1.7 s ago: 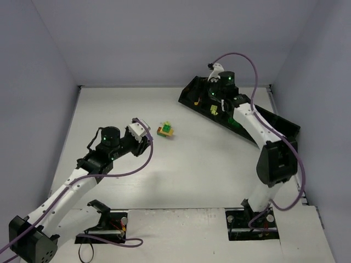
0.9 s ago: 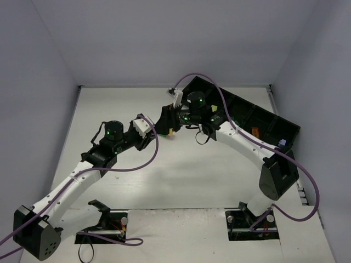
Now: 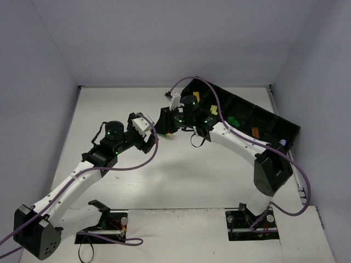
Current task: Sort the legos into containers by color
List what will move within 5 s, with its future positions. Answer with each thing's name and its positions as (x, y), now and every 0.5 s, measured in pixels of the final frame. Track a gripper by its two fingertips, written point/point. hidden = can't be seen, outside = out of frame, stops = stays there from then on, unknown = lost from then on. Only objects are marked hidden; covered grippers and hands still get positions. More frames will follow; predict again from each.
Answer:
small green lego brick: hidden hidden (166, 128) (166, 128) (166, 128) (166, 128) (166, 128) hidden (169, 110) (171, 118) (172, 124)
yellow lego brick: (167, 131) (167, 131) (167, 131) (167, 131) (167, 131) (167, 131) (167, 131) (167, 131) (167, 121) (169, 122) (169, 128)
orange-brown lego plate: hidden hidden (163, 131) (163, 131) (163, 131) (163, 131) (163, 131) (163, 131) (163, 120) (164, 122) (165, 129)
long green lego brick: (162, 134) (162, 134) (162, 134) (162, 134) (162, 134) (162, 134) (162, 134) (162, 133) (161, 122) (162, 124) (163, 132)
robot's left gripper: (146, 125)/(157, 138) (134, 126)/(150, 133) (127, 130)/(144, 135) (126, 131)/(144, 136) (131, 133)/(148, 138) (125, 138)/(143, 141) (120, 145)/(137, 147) (119, 147)/(137, 149) (124, 141)/(141, 145) (137, 124)/(151, 136) (151, 127)/(160, 141)
robot's right gripper: (152, 130)/(157, 129) (234, 112)/(241, 115) (287, 127)/(292, 133) (279, 130)/(288, 138) (245, 109)/(257, 112) (178, 120)/(187, 113) (163, 130)/(169, 122) (165, 131)/(169, 125) (165, 126)/(168, 122) (169, 118)/(171, 113) (171, 129)/(173, 123)

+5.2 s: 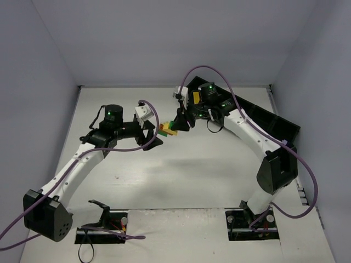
small green lego brick: (172, 125) (170, 133) (169, 134) (169, 135) (170, 137) (180, 127) hidden (230, 117) (229, 117) hidden hidden
yellow lego brick: (169, 129) (167, 137) (168, 139) (168, 140) (170, 142) (170, 145) (169, 146) (167, 146) (167, 146) (167, 145) (167, 143)
orange-brown lego plate: (166, 130) (165, 140) (166, 141) (166, 142) (167, 144) (167, 148) (166, 149) (164, 150) (164, 150) (164, 148) (165, 147)
long green lego brick: (163, 133) hidden hidden (161, 145) (162, 147) (162, 151) (161, 151) (159, 153) (159, 153) (159, 151) (160, 150)
robot's left gripper: (155, 128)/(163, 141) (160, 130)/(165, 143) (164, 136)/(167, 145) (166, 138)/(168, 144) (168, 141)/(169, 146) (169, 144)/(169, 149) (167, 145)/(168, 149) (164, 145)/(165, 150) (164, 146)/(165, 150) (165, 141)/(166, 146) (166, 141)/(167, 146)
robot's right gripper: (171, 129)/(172, 124) (169, 137)/(170, 131) (169, 138)/(170, 132) (169, 140)/(169, 134) (169, 141)/(170, 135) (178, 132)/(179, 127) (208, 109)/(214, 107) (228, 113)/(234, 113) (208, 108)/(220, 105) (180, 129)/(182, 119) (169, 144)/(169, 134)

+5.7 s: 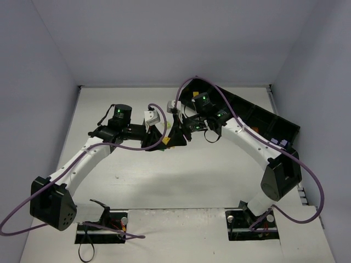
yellow lego brick: (168, 142) (167, 141) (167, 140) (168, 139) (171, 131) (178, 112) (192, 100) (191, 99) stops
orange-brown lego plate: (165, 146) (165, 143) (165, 142) (166, 142) (167, 140) (164, 142) (159, 145) (156, 149) (159, 144) (165, 127) (165, 128)
robot's left gripper: (166, 140)/(167, 147) (164, 138)/(166, 149) (164, 140)/(165, 145) (165, 140)/(166, 145) (165, 142)/(166, 147) (162, 140)/(164, 145) (156, 145)/(158, 149) (153, 149)/(156, 154) (157, 144)/(160, 148) (164, 128)/(166, 132) (163, 130)/(166, 133)
robot's right gripper: (167, 145)/(167, 140) (167, 143)/(167, 137) (167, 142)/(167, 136) (169, 141)/(169, 135) (173, 131)/(174, 125) (179, 110)/(184, 106) (188, 94)/(193, 93) (187, 93)/(195, 91) (183, 98)/(189, 93) (171, 124)/(175, 118) (170, 127)/(173, 120)

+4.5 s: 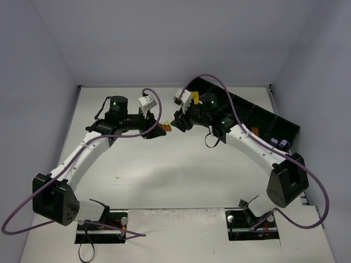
orange-brown lego plate: (165, 127) (165, 128) (162, 126) (163, 124) (163, 127) (163, 127) (163, 127) (165, 124) (176, 114) (187, 104) hidden
long green lego brick: hidden hidden hidden hidden hidden hidden hidden (160, 130) (160, 131) (160, 132) (156, 136)
robot's left gripper: (163, 128)/(165, 133) (163, 130)/(166, 133) (159, 128)/(162, 131) (160, 126)/(163, 129) (161, 130)/(164, 132) (160, 131)/(163, 132) (157, 129)/(163, 131) (157, 126)/(162, 127) (158, 123)/(161, 124) (158, 129)/(161, 130) (154, 133)/(157, 134)
robot's right gripper: (171, 123)/(175, 116) (170, 126)/(174, 119) (170, 130)/(173, 123) (166, 133)/(169, 124) (164, 131)/(167, 123) (164, 130)/(165, 127) (164, 130)/(165, 126) (165, 128)/(167, 125) (166, 126)/(167, 122) (185, 113)/(187, 111) (251, 118)/(254, 119)

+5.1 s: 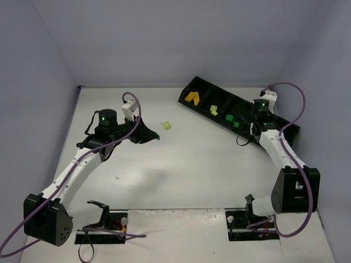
long green lego brick: (156, 136) (154, 140) (157, 133) (161, 125) (163, 123) (164, 122) (168, 118) (186, 108) hidden (240, 111) (240, 111)
robot's left gripper: (153, 134)/(157, 135) (151, 137)/(154, 138) (154, 131)/(157, 131) (159, 122)/(162, 122) (160, 121)/(163, 121) (160, 120)/(163, 119) (156, 118)/(163, 118) (146, 119)/(156, 118) (122, 135)/(137, 134) (111, 144)/(129, 143) (109, 144)/(127, 144)
robot's right gripper: (254, 119)/(258, 120) (257, 122)/(268, 127) (191, 117)/(202, 109) (165, 131)/(170, 115) (160, 131)/(165, 116) (160, 123)/(162, 118) (162, 123)/(164, 119) (190, 111)/(193, 108) (233, 106)/(237, 106) (228, 107)/(240, 108) (177, 118)/(190, 111)

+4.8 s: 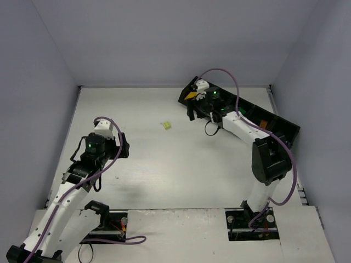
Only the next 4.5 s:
lime lego brick: (167, 125) (167, 125) (167, 125) hidden hidden (216, 102) stops
robot's left gripper: (109, 144)/(127, 144) (109, 144)/(127, 144) (109, 144)/(127, 144) (109, 144)/(127, 144) (108, 144)/(126, 144) (105, 144)/(123, 143) (97, 140)/(119, 138) (95, 145)/(116, 142) (89, 146)/(111, 141) (89, 147)/(111, 143)
robot's right gripper: (188, 113)/(202, 108) (164, 128)/(176, 122) (165, 124)/(169, 122) (190, 99)/(195, 98) (212, 94)/(224, 95) (217, 86)/(238, 87) (244, 103)/(270, 106) (256, 126)/(283, 130) (258, 132)/(286, 136) (256, 132)/(284, 135)

